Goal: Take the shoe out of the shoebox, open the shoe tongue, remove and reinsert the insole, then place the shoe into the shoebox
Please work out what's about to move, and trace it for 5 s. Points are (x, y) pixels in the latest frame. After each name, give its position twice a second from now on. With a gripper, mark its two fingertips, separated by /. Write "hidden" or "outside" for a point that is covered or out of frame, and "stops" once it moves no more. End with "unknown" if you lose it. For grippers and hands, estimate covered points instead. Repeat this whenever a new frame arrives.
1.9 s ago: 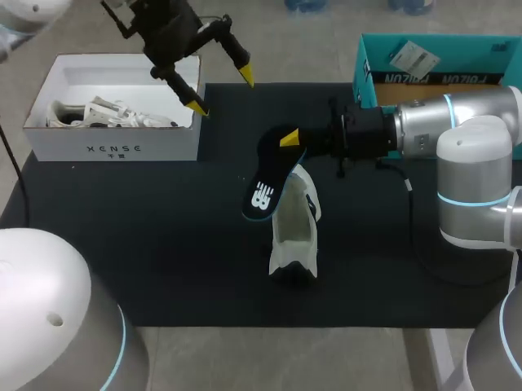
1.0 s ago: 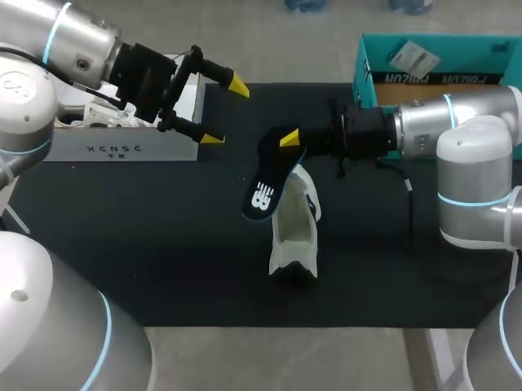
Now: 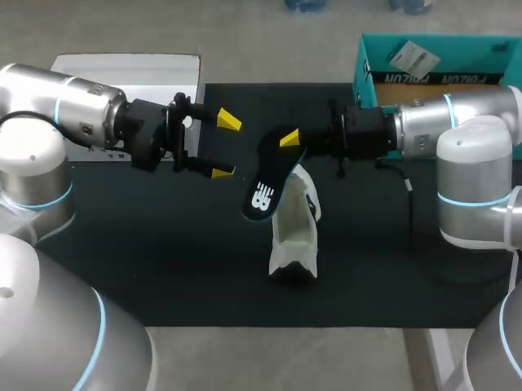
black insole with white logo: (274, 171) (274, 171) (274, 170) (274, 167) (272, 170) (263, 180) (261, 187) (260, 192) stops
robot's left gripper: (240, 129)/(234, 168) (262, 140)/(260, 180) (269, 141)/(268, 166) (270, 156)/(270, 157) (269, 158)/(269, 159) (258, 169)/(258, 170) (257, 180)/(256, 181) stops
robot's right gripper: (280, 144)/(280, 147) (280, 144)/(280, 147) (280, 144)/(280, 147) (280, 144)/(280, 147) (280, 141)/(281, 149) (314, 113)/(329, 144) (328, 104)/(358, 130) (350, 121)/(386, 130) (369, 121)/(396, 122) (363, 121)/(389, 117) (363, 121)/(389, 117)

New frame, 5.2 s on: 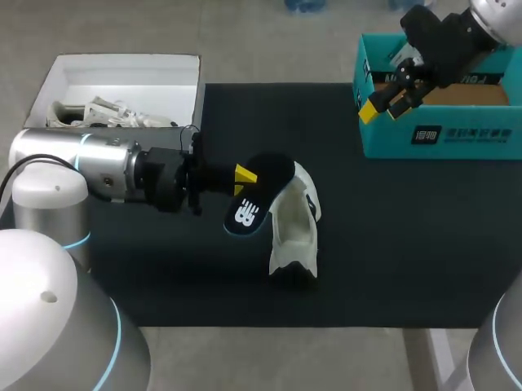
black insole with white logo: (260, 192) (260, 192) (258, 207) (256, 223) (266, 225) (278, 223) (290, 222) (294, 224) (295, 226) (296, 217) (295, 214)
robot's left gripper: (256, 182)/(256, 182) (256, 182)/(256, 182) (256, 182)/(256, 182) (254, 209)/(254, 210) (273, 226)/(272, 227) (279, 224)/(279, 225) (286, 225)/(285, 226) (291, 216)/(290, 217) (296, 209)/(289, 227) (291, 218)/(290, 219) (290, 220)/(290, 220)
robot's right gripper: (363, 121)/(389, 117) (368, 122)/(393, 115) (403, 135)/(424, 127) stops

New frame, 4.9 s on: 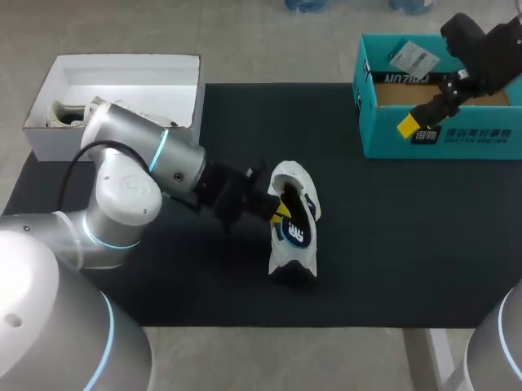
robot's left gripper: (289, 217)/(289, 218) (293, 209)/(287, 221) (293, 222)/(289, 228) (291, 215)/(291, 216) (290, 228)/(290, 228) (294, 212)/(286, 225) (293, 222)/(290, 227) (289, 221)/(288, 222) (298, 212)/(287, 225) (302, 197)/(267, 216) (307, 200)/(266, 212)
robot's right gripper: (403, 135)/(424, 127) (403, 135)/(424, 127) (403, 135)/(424, 127) (403, 135)/(424, 127) (403, 135)/(424, 127) (403, 135)/(424, 127) (402, 135)/(424, 127) (403, 135)/(424, 127) (402, 135)/(424, 127) (403, 134)/(425, 126) (432, 140)/(454, 131)

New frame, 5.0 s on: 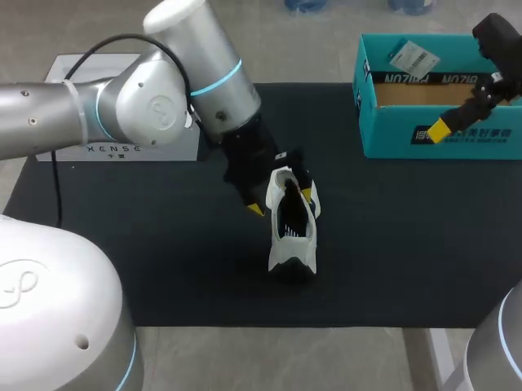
robot's left gripper: (307, 200)/(266, 212) (308, 210)/(266, 216) (294, 219)/(282, 220) (291, 240)/(291, 240) (296, 239)/(296, 239) (300, 208)/(300, 208) (297, 205)/(296, 205) (310, 202)/(279, 204) (318, 194)/(278, 196) (318, 153)/(276, 157) (303, 141)/(278, 145)

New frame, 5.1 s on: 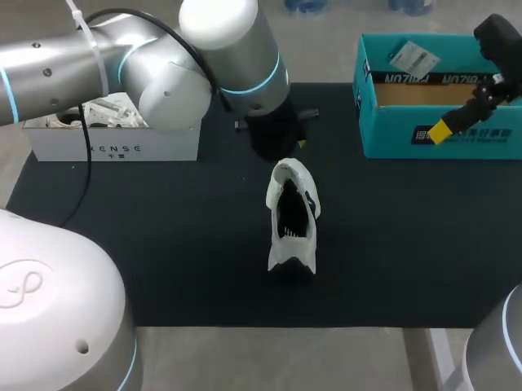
robot's left gripper: (299, 143)/(280, 146) (283, 173)/(283, 173) (287, 183)/(287, 183) (272, 173)/(272, 173) (280, 181)/(280, 181) (282, 189)/(282, 189) (276, 176)/(276, 176) (276, 177)/(263, 185) (282, 172)/(247, 195) (267, 195)/(241, 226) (256, 193)/(244, 225)

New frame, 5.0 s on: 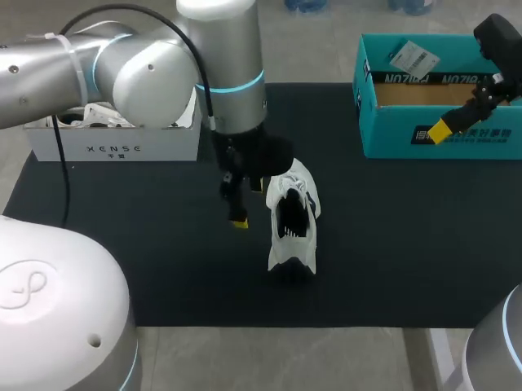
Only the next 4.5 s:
white sneaker with black heel: (293, 220) (293, 220) (293, 220) (293, 220) (292, 219) (289, 208) (276, 166) (263, 145) (256, 140) (231, 109)
robot's left gripper: (256, 193)/(244, 225) (261, 203)/(257, 237) (288, 229)/(285, 266) (294, 236)/(294, 273) (294, 242)/(295, 258) (292, 249)/(292, 251) (276, 202)/(276, 205) (254, 163)/(254, 166) (253, 163)/(253, 166) (223, 131)/(223, 133)

